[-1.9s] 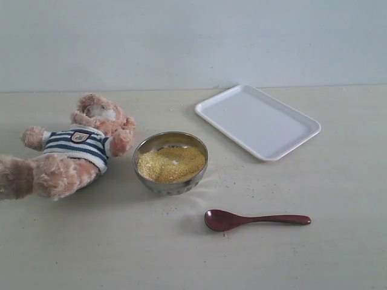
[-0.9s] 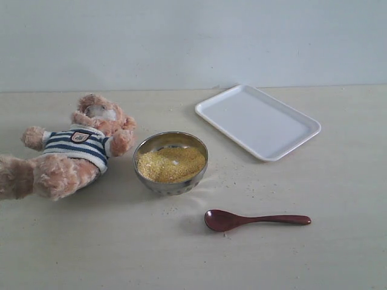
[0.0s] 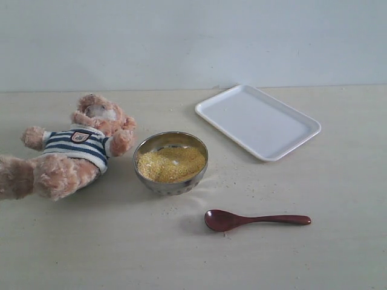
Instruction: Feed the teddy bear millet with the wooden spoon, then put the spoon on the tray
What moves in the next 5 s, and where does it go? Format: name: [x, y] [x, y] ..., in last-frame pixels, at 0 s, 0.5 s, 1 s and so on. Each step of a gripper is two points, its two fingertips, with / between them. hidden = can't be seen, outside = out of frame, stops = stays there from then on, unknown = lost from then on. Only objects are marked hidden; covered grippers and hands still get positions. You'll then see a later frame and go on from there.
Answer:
teddy bear in striped sweater: [70, 151] [70, 151] [70, 151] [68, 151] [57, 150] [46, 149] [43, 162] [48, 185] [48, 189] stops
robot's left gripper: outside [4, 125]/[24, 109] [32, 156]/[49, 138] [55, 161]/[72, 147] [69, 162]/[76, 153] [18, 145]/[20, 139] [23, 178]/[26, 171] [24, 202]/[27, 196] [24, 206]/[27, 201] stops

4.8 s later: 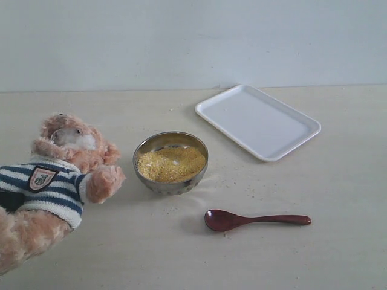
dark red wooden spoon: [251, 221] [251, 221] [251, 221] [251, 221] [251, 221] [252, 225] [253, 232] [254, 236] stops
robot's right gripper: outside outside [312, 250]/[320, 206] [274, 227]/[283, 194] [281, 228]/[295, 205] [273, 231]/[285, 208] [281, 253]/[293, 233] [264, 266]/[283, 251] [266, 240]/[291, 225] [279, 259]/[304, 241] [279, 258]/[301, 237]

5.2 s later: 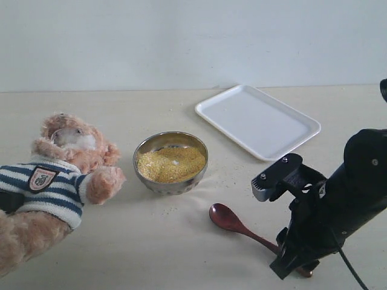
dark red wooden spoon: [254, 236] [254, 236] [254, 236] [254, 236] [254, 222] [255, 178] [252, 131] [232, 138] [212, 144] [210, 152] [202, 155]
robot's right gripper: [280, 266]/[301, 243] [272, 269]/[290, 244] [275, 274]/[294, 250] [276, 281]/[295, 256] [282, 267]/[289, 258] [294, 210]/[300, 200] [284, 145]/[286, 133] [245, 136]/[245, 124] [244, 147]/[244, 136] [244, 156]/[242, 146] [237, 164]/[236, 154]

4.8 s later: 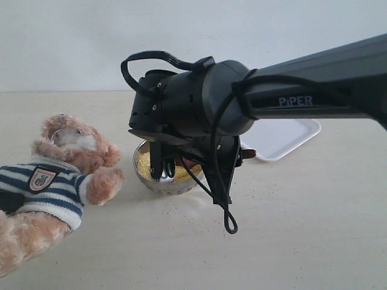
dark red wooden spoon: [207, 158] [195, 152] [203, 156] [204, 133] [210, 172] [183, 167] [148, 152] [119, 140] [114, 142] [110, 144] [102, 141]
robot's right gripper: [239, 163]/[238, 153] [225, 161]/[225, 151] [233, 176]/[237, 166] [231, 154]/[237, 146] [231, 198]/[238, 190] [247, 228]/[254, 218] [235, 195]/[240, 183] [158, 161]/[163, 150] [154, 166]/[158, 155] [146, 155]/[148, 143] [139, 142]/[140, 130]

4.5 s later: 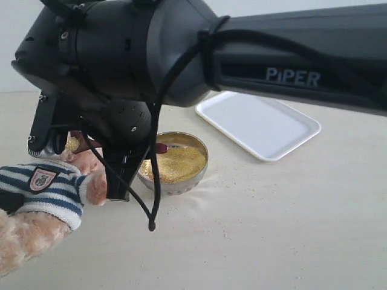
dark red wooden spoon: [110, 144] [102, 141] [94, 139] [96, 135] [98, 131] [101, 128] [116, 125] [160, 113] [210, 125] [207, 150] [198, 144]
robot's right gripper: [146, 155]/[148, 143] [139, 142]/[140, 130] [145, 136]/[144, 123] [143, 134]/[141, 122] [137, 127]/[136, 114] [134, 121]/[132, 108] [146, 124]/[143, 112] [191, 128]/[197, 116] [239, 143]/[244, 133] [235, 164]/[240, 154] [226, 150]/[228, 139]

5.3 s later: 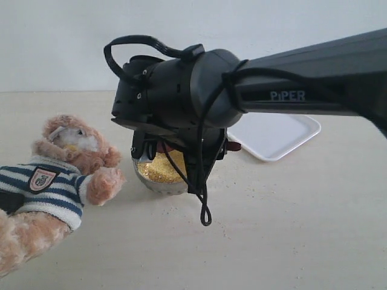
dark red wooden spoon: [191, 145] [188, 153] [189, 162] [192, 169] [196, 163] [204, 138] [198, 151] [192, 164] [184, 168] [186, 162] [189, 162]
robot's right gripper: [223, 153]/[225, 143] [221, 160]/[222, 150] [218, 175]/[220, 164] [221, 183]/[223, 172] [221, 188]/[224, 178] [235, 145]/[236, 135] [228, 156]/[228, 145] [222, 176]/[223, 165] [207, 182]/[210, 171] [215, 175]/[219, 165] [208, 180]/[214, 172]

